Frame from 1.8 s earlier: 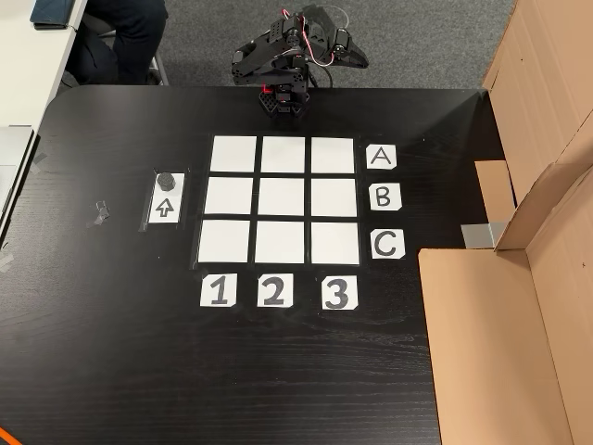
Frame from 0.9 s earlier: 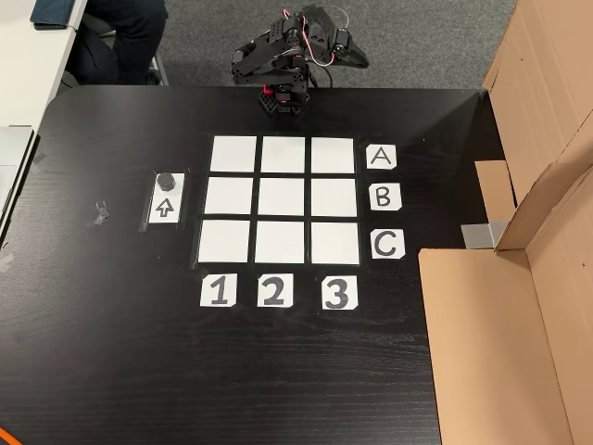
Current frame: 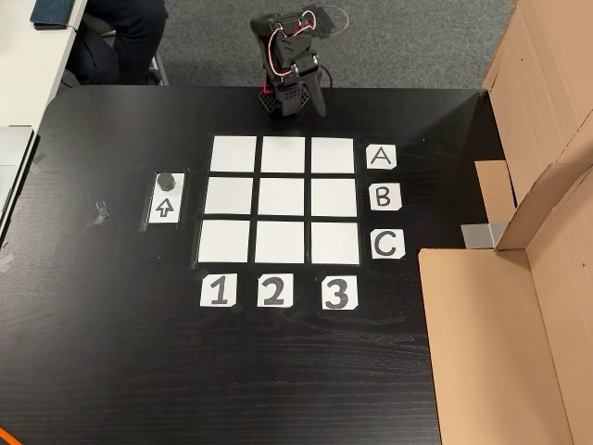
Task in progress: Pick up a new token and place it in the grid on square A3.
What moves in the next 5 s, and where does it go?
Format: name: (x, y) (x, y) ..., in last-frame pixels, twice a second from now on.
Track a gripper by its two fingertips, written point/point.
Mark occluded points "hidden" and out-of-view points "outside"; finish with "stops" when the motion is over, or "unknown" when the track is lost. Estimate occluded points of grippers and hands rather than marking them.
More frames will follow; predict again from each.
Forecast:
gripper: (324, 116)/(324, 116) (252, 148)/(252, 148) (188, 157)/(188, 157) (171, 165)/(164, 165) (175, 172)/(155, 175) (179, 177)/(158, 182) (176, 181)/(155, 185) (175, 181)/(154, 185) (175, 181)/(159, 185) (173, 182)/(161, 185) (168, 180)/(158, 182)

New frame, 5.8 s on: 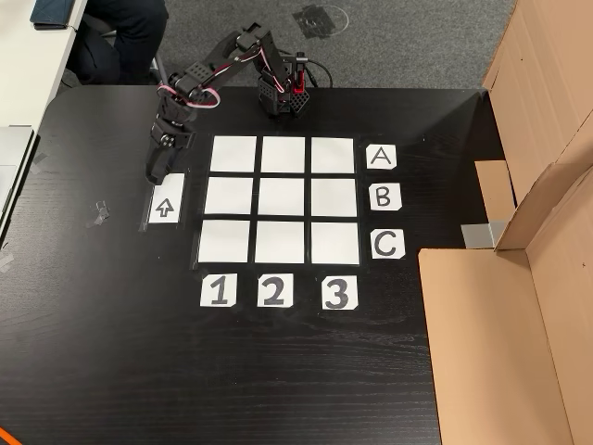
dark round token: (156, 176) (214, 166) (288, 152) (340, 146) (355, 127) (344, 138) (331, 155) (332, 158) (334, 158) (337, 154) (342, 141)
gripper: (164, 177)/(154, 177) (220, 167)/(212, 167) (291, 153)/(288, 154) (338, 143)/(341, 147) (350, 122)/(358, 127) (339, 133)/(347, 138) (329, 148)/(335, 155) (328, 152)/(334, 158) (331, 152)/(338, 158) (332, 152)/(339, 158) (337, 136)/(345, 140)

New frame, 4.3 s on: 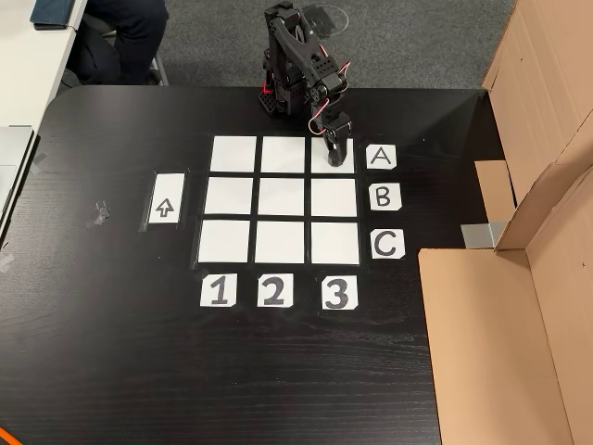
dark round token: (335, 159) (340, 146) (337, 139) (328, 141) (326, 146) stops
gripper: (332, 153)/(338, 159) (338, 144)/(345, 148) (332, 135)/(342, 138) (321, 137)/(331, 139) (321, 144)/(331, 145) (318, 145)/(328, 147) (317, 145)/(330, 148) (318, 145)/(336, 149) (320, 145)/(340, 148) (322, 147)/(343, 149) (339, 133)/(360, 126)

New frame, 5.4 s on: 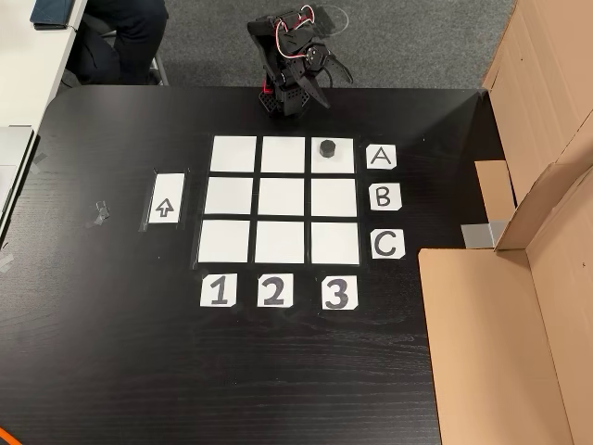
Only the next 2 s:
gripper: (328, 109)/(347, 94) (278, 78)/(289, 57) (222, 55)/(222, 30) (195, 59)/(189, 41) (191, 90)/(180, 78)

